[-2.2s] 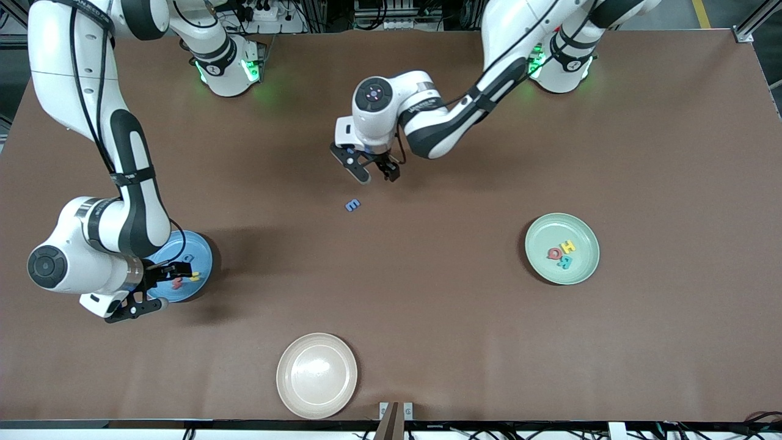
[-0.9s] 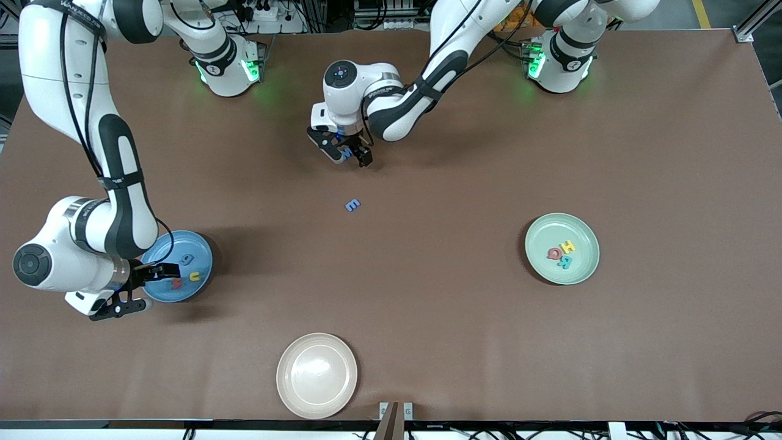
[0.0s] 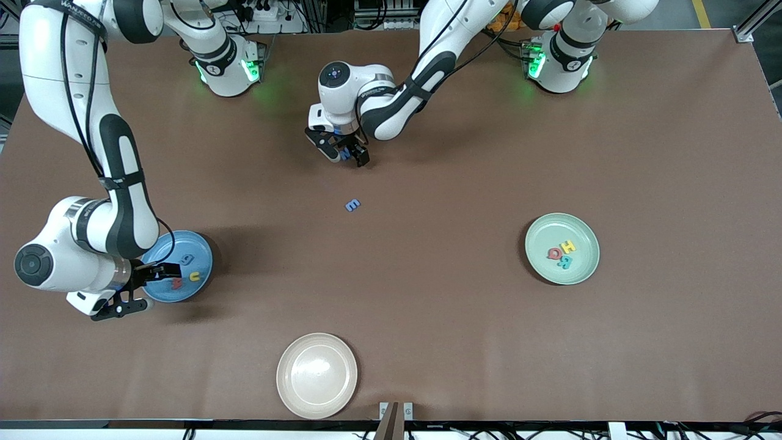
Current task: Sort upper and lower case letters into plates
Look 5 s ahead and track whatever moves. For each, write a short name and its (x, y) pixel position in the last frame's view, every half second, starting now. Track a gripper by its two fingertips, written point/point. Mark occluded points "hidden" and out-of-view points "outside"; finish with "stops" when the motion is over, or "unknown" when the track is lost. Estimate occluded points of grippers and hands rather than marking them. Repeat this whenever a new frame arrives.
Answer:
blue uppercase letter W: (346, 154) (346, 154) (353, 158) (362, 163) hidden hidden hidden (541, 235) stops
robot's left gripper: (340, 145)/(359, 163) (341, 152)/(351, 162) (348, 166)/(356, 173) (400, 190)/(411, 194) (485, 225)/(498, 227) (543, 234)/(557, 233) (563, 236)/(579, 234) (562, 240)/(601, 235) (580, 220)/(625, 217) (606, 189)/(653, 184) (618, 173)/(665, 168)
robot's right gripper: (146, 282)/(178, 274) (148, 282)/(180, 274) (161, 283)/(193, 274) (191, 277)/(223, 269) (256, 263)/(288, 256) (291, 237)/(324, 239) (288, 211)/(319, 216) (311, 194)/(338, 207) (321, 197)/(345, 214) (335, 197)/(358, 214) (339, 198)/(360, 214)

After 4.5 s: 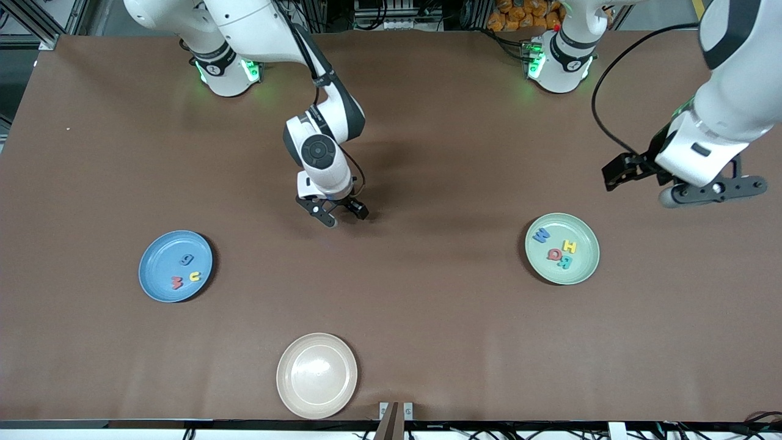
robot's left gripper: (608, 188)/(656, 182) (618, 172)/(666, 167) (626, 164)/(674, 158) (625, 164)/(673, 158) (624, 164)/(672, 158) (625, 164)/(673, 158) (624, 165)/(672, 158) (624, 165)/(672, 158) (625, 164)/(673, 158) (630, 159)/(679, 153) (640, 153)/(691, 151)
robot's right gripper: (336, 197)/(359, 214) (340, 198)/(360, 214) (349, 206)/(356, 211) (341, 216)/(349, 220) (274, 244)/(282, 248) (194, 262)/(203, 263) (150, 268)/(162, 268) (144, 270)/(176, 267) (147, 257)/(180, 251) (148, 233)/(184, 229) (122, 212)/(162, 207)

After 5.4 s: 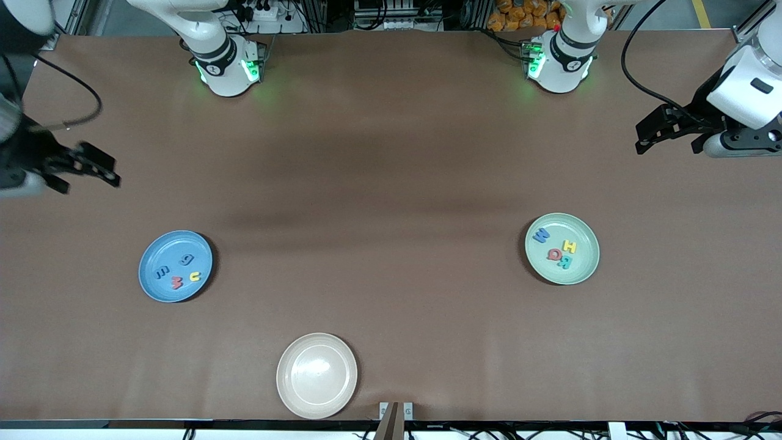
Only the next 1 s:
robot's right gripper: (70, 188)/(117, 182) (31, 165)/(86, 160) (27, 163)/(81, 159)

